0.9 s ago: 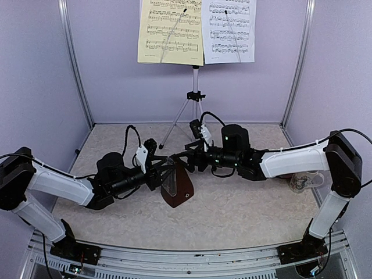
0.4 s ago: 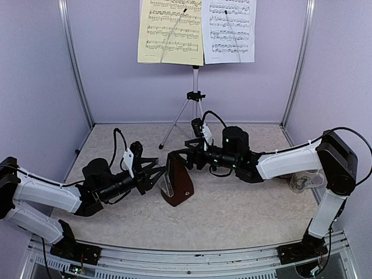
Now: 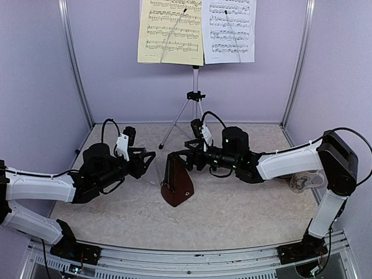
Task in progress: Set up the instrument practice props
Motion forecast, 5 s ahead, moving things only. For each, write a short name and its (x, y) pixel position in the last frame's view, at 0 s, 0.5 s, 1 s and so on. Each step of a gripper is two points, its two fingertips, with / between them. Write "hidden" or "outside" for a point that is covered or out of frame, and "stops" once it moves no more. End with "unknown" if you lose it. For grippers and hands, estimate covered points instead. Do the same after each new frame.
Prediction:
clear plastic metronome cover: (153, 173) (138, 180) (131, 184) stops
robot's left gripper: (146, 150)/(154, 153) (134, 160)/(143, 160) (131, 168)/(142, 170) (141, 161)/(153, 163) (154, 178)/(161, 181) (161, 186)/(168, 189) (152, 170)/(163, 174) stops
robot's right gripper: (174, 155)/(186, 145) (175, 158)/(188, 146) (181, 165)/(194, 153) (191, 182)/(203, 175) (189, 180)/(197, 176) (182, 165)/(190, 161) (195, 167)/(206, 160) (181, 163)/(192, 155) (177, 160)/(188, 153) (176, 162)/(185, 156) (177, 162)/(184, 158)

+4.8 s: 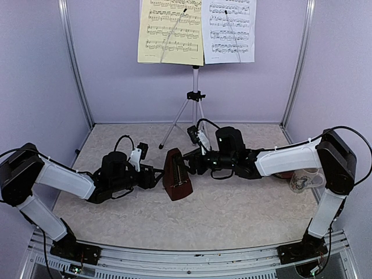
robot's left gripper: (153, 168)/(164, 172) (153, 169)/(164, 173) (154, 168)/(165, 172) (154, 168)/(165, 172) (154, 168)/(165, 172) (154, 168)/(165, 172) (154, 167)/(166, 171) (153, 166)/(165, 170) (152, 165)/(164, 169) (141, 161)/(152, 163) (112, 143)/(130, 140)
robot's right gripper: (177, 162)/(184, 158) (178, 162)/(183, 159) (183, 171)/(189, 167) (180, 171)/(191, 163) (176, 159)/(188, 152) (176, 156)/(188, 149) (182, 158)/(195, 152) (192, 157)/(204, 152) (204, 153)/(216, 150) (233, 139)/(247, 137) (238, 136)/(253, 134)

